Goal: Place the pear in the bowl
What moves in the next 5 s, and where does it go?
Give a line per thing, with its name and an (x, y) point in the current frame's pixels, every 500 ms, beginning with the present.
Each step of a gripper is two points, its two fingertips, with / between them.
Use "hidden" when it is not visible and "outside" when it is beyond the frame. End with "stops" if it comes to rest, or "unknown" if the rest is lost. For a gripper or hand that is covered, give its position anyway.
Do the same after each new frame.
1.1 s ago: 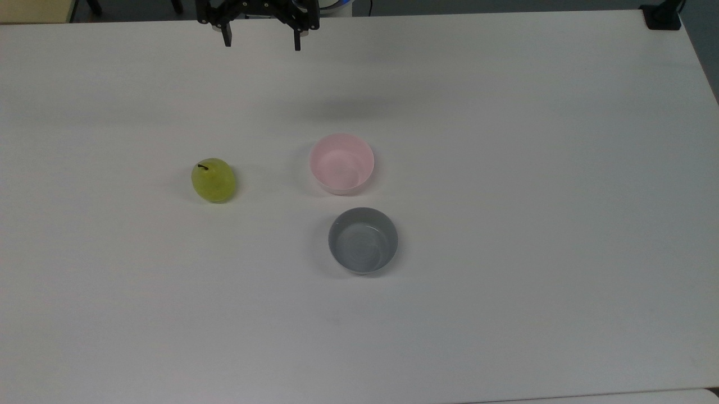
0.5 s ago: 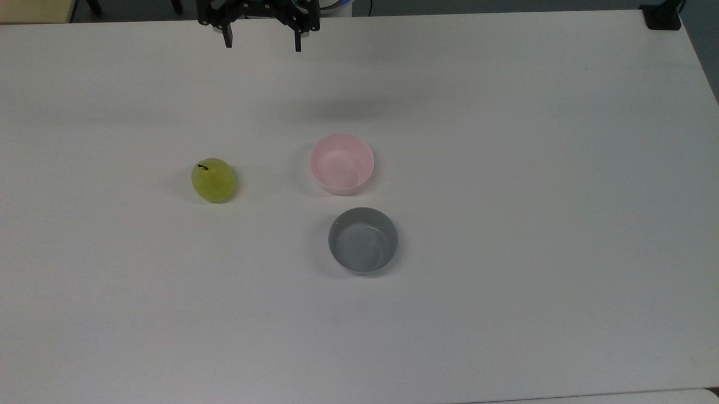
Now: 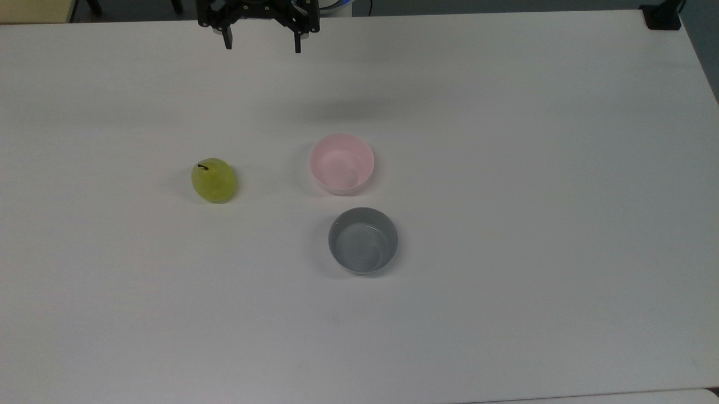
green pear: (215, 181) (215, 181) (215, 181) (215, 181) (215, 181) (213, 180) (206, 167) (202, 126) (220, 97) (305, 103) (333, 93)
gripper: (233, 45)/(295, 48) (211, 65)/(272, 64) (167, 106)/(226, 108) (178, 152)/(231, 152) (186, 176)/(236, 175) (194, 182)/(234, 181) (186, 172)/(227, 172) (169, 106)/(216, 107) (188, 96)/(237, 96) (286, 101)/(333, 98) (309, 90)/(354, 85)

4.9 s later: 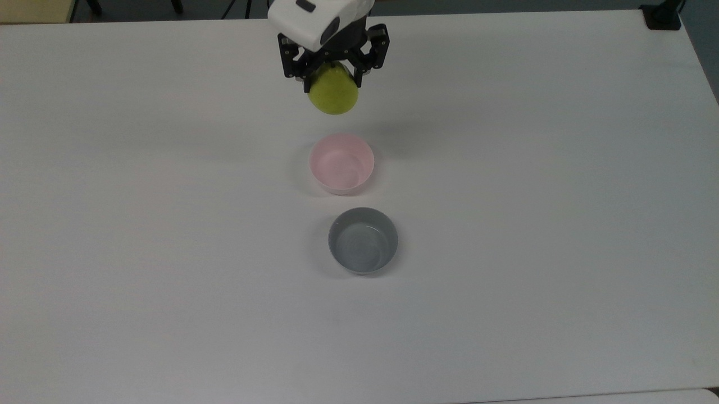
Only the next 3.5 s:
green pear: (333, 89) (335, 122) (337, 147) (341, 160) (344, 163) stops
gripper: (309, 87)/(354, 82) (314, 122)/(355, 117) (318, 150)/(356, 145) (324, 162)/(361, 156) (324, 163)/(363, 157) (321, 163)/(367, 156) (308, 131)/(361, 126) (254, 49)/(315, 50)

